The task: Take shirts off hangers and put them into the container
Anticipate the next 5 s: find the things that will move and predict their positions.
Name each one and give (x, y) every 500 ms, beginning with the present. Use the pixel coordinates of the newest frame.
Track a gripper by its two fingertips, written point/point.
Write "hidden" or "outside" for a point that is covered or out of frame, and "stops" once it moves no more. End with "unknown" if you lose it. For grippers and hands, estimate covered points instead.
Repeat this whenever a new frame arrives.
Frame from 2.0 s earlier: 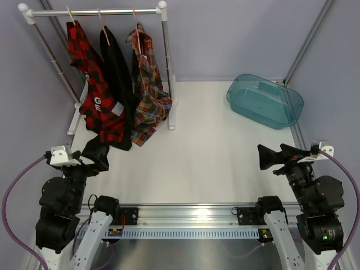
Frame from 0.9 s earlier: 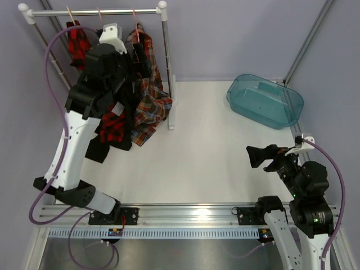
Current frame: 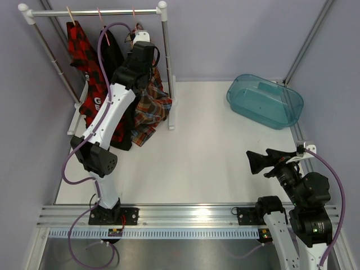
brown plaid shirt: (149, 93) (146, 93) (143, 105) (141, 115) (148, 121) (172, 155) (174, 159) (174, 160) stops
pink wire hanger: (140, 56) (135, 50) (134, 70) (137, 82) (153, 79) (204, 121) (210, 127) (212, 128) (213, 129) (217, 130) (220, 131)
robot's left gripper: (140, 68)/(142, 68) (134, 63)/(135, 63) (124, 89)/(124, 89) (125, 105)/(125, 105) (133, 101)/(133, 101) (184, 132)/(185, 132) (192, 138)/(192, 139) (192, 139)/(192, 139) (190, 138)/(191, 139) (171, 116)/(188, 124) (182, 126)/(201, 130)
robot's right gripper: (248, 151)/(267, 148) (248, 152)/(266, 149) (248, 152)/(266, 149) (248, 152)/(266, 149) (248, 149)/(266, 148) (241, 134)/(259, 135) (214, 123)/(229, 120) (207, 112)/(216, 110) (211, 111)/(211, 111) (223, 110)/(223, 110) (228, 111)/(228, 111)

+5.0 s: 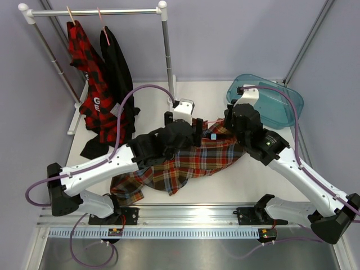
brown plaid shirt: (177, 160) (179, 159) (181, 159) (184, 159) (187, 161) (182, 159) (185, 163) (187, 165) stops
pink wire hanger: (220, 131) (221, 133) (223, 135) (226, 140) (228, 146) (222, 146) (220, 143) (216, 138) (210, 142) (205, 151) (205, 150)
robot's left gripper: (182, 126)/(201, 131) (188, 132)/(205, 136) (190, 131)/(190, 131) (172, 122)/(172, 122) (174, 130)/(175, 130) (166, 125)/(167, 125) (167, 133)/(172, 133) (154, 138)/(173, 147) (153, 130)/(170, 146) (172, 137)/(181, 158) (173, 152)/(177, 164)
robot's right gripper: (228, 111)/(228, 111) (228, 114)/(228, 114) (233, 116)/(233, 116) (241, 126)/(241, 126) (244, 132)/(244, 132) (237, 135)/(237, 135) (239, 132)/(239, 132) (235, 121)/(235, 121) (221, 126)/(221, 126) (210, 133)/(210, 133) (211, 132)/(211, 132)

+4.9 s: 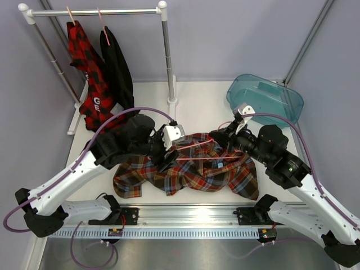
pink wire hanger: (205, 150) (205, 150) (203, 151) (187, 135) (148, 91) (128, 59) (140, 48) (142, 50) stops
robot's left gripper: (173, 149)/(178, 164) (174, 158)/(174, 158) (172, 160)/(172, 160) (164, 158)/(164, 158) (130, 127)/(130, 127) (122, 78)/(122, 78) (136, 73)/(136, 73) (121, 74)/(144, 74) (101, 105)/(125, 104) (100, 115)/(124, 114) (97, 115)/(121, 113)
robot's right gripper: (211, 132)/(211, 132) (211, 132)/(211, 132) (205, 142)/(220, 128) (228, 147)/(245, 136) (229, 148)/(247, 139) (225, 150)/(242, 141) (226, 151)/(243, 142) (215, 150)/(233, 143) (186, 162)/(202, 153) (160, 159)/(177, 150) (189, 166)/(207, 161)

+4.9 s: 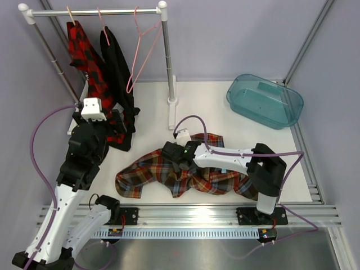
brown plaid shirt: (190, 169) (201, 169) (205, 154) (235, 97) (262, 56) (272, 63) (282, 71) (278, 78) (272, 87) (267, 95) (265, 98)
robot's right gripper: (184, 165)/(202, 159) (203, 166)/(214, 166) (210, 146)/(210, 146) (268, 45)/(268, 45) (283, 8)/(283, 8) (294, 41)/(294, 41) (318, 37)/(318, 37) (311, 44)/(311, 44) (286, 67)/(286, 67) (282, 85)/(282, 85) (274, 103)/(274, 103)

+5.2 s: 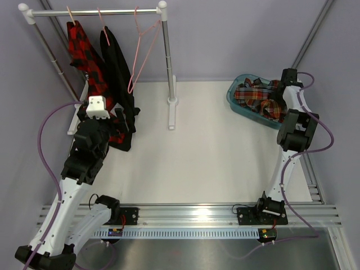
robot's left gripper: (100, 116)/(124, 114) (101, 116)/(124, 114) (102, 116)/(125, 115) (103, 116)/(126, 115) (103, 116)/(126, 115) (103, 116)/(126, 115) (103, 116)/(126, 115) (104, 116)/(126, 115) (103, 116)/(126, 115) (103, 116)/(126, 115) (93, 120)/(117, 118)
robot's right gripper: (272, 106)/(273, 107) (272, 96)/(283, 103) (283, 66)/(295, 74) (276, 85)/(286, 91) (273, 94)/(283, 100) (274, 92)/(284, 98) (286, 61)/(297, 67) (274, 80)/(284, 85) (268, 91)/(278, 96) (270, 88)/(281, 94) (289, 70)/(304, 79)

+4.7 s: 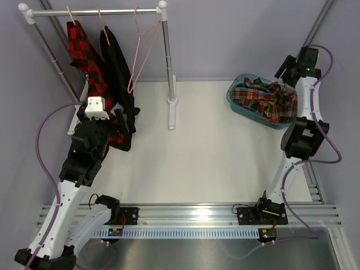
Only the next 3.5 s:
robot's left gripper: (101, 116)/(125, 115) (90, 123)/(114, 122) (89, 131)/(113, 129) (90, 134)/(114, 132) (90, 137)/(114, 135) (76, 142)/(102, 140) (67, 157)/(93, 153) (71, 159)/(97, 155)
robot's right gripper: (277, 77)/(290, 84) (279, 87)/(291, 96) (264, 101)/(273, 110) (260, 103)/(270, 111) (282, 69)/(296, 79) (300, 107)/(325, 117) (280, 142)/(302, 147) (277, 144)/(299, 150)

